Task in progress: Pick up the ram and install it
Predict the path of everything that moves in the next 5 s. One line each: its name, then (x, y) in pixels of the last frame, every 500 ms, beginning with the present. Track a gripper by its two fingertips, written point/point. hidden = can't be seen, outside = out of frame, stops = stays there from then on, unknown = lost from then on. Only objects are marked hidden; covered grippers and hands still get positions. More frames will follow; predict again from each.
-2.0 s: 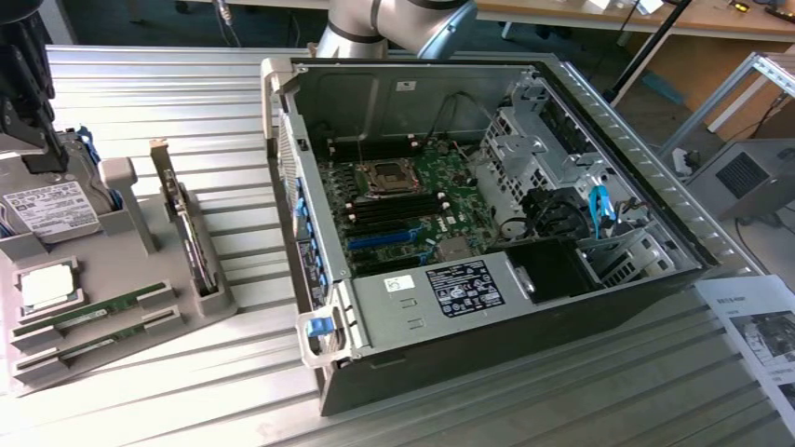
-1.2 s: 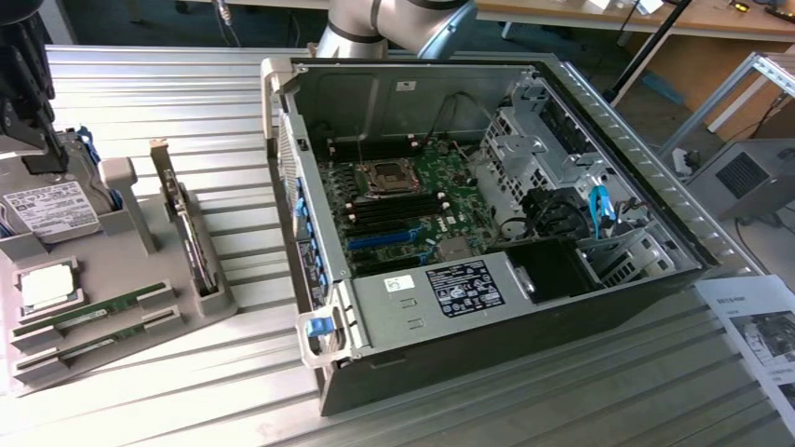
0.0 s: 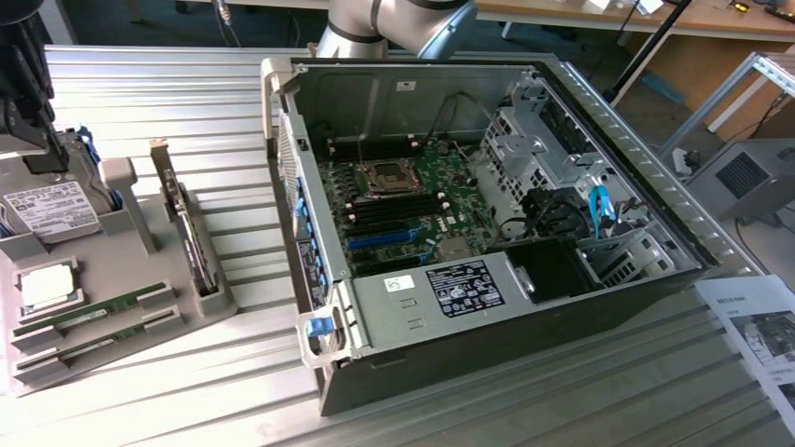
gripper: (66, 173)/(66, 174) (66, 173)/(66, 173) (66, 175)/(66, 176) (65, 182)/(65, 183) (65, 186)/(64, 186) (64, 191)/(64, 191) (65, 195)/(65, 196) (65, 196)/(65, 196) (65, 197)/(65, 198) stops

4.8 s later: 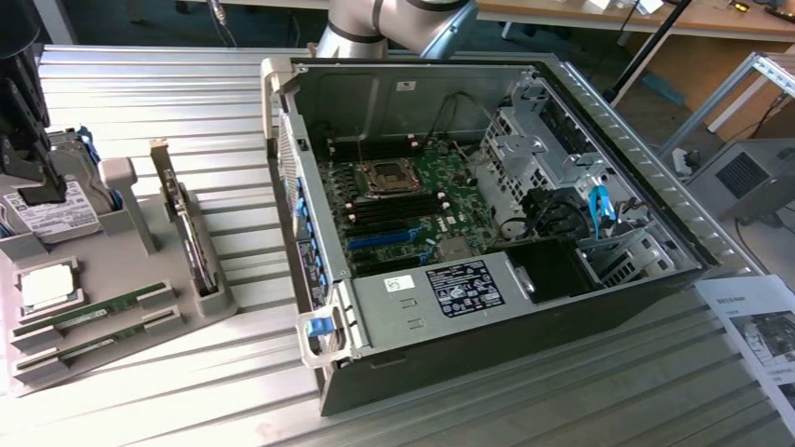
gripper: (64, 202)/(64, 203) (64, 203)/(64, 204) (65, 208)/(65, 209) (65, 218)/(65, 218) (66, 217)/(66, 218) (67, 216)/(67, 216) (67, 216)/(67, 216) (67, 219)/(67, 220) (68, 224)/(68, 225) (70, 229)/(70, 230) (73, 234)/(73, 235)

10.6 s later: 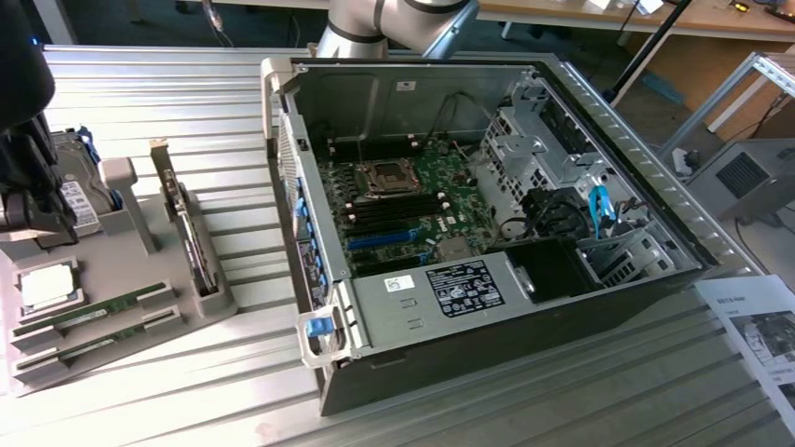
gripper: (74, 231)/(75, 246) (76, 235)/(77, 249) (78, 239)/(79, 253) (80, 243)/(81, 257) (83, 246)/(84, 260) (85, 249)/(86, 263) (87, 252)/(88, 266) (89, 255)/(90, 269) (90, 257)/(91, 271) (92, 260)/(94, 274) (94, 263)/(95, 277)

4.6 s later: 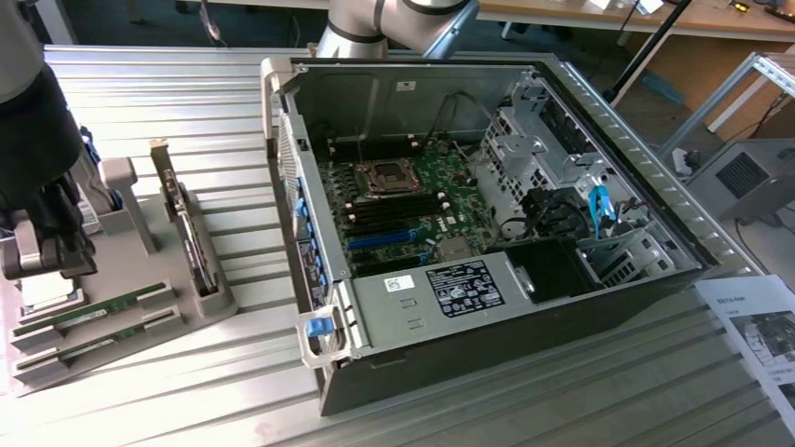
gripper: (93, 261)/(94, 275) (94, 263)/(96, 277) (95, 265)/(97, 279) (96, 266)/(97, 280) (96, 266)/(97, 280) (97, 268)/(98, 281) (99, 270)/(100, 284) (101, 273)/(102, 286) (103, 276)/(104, 289) stops

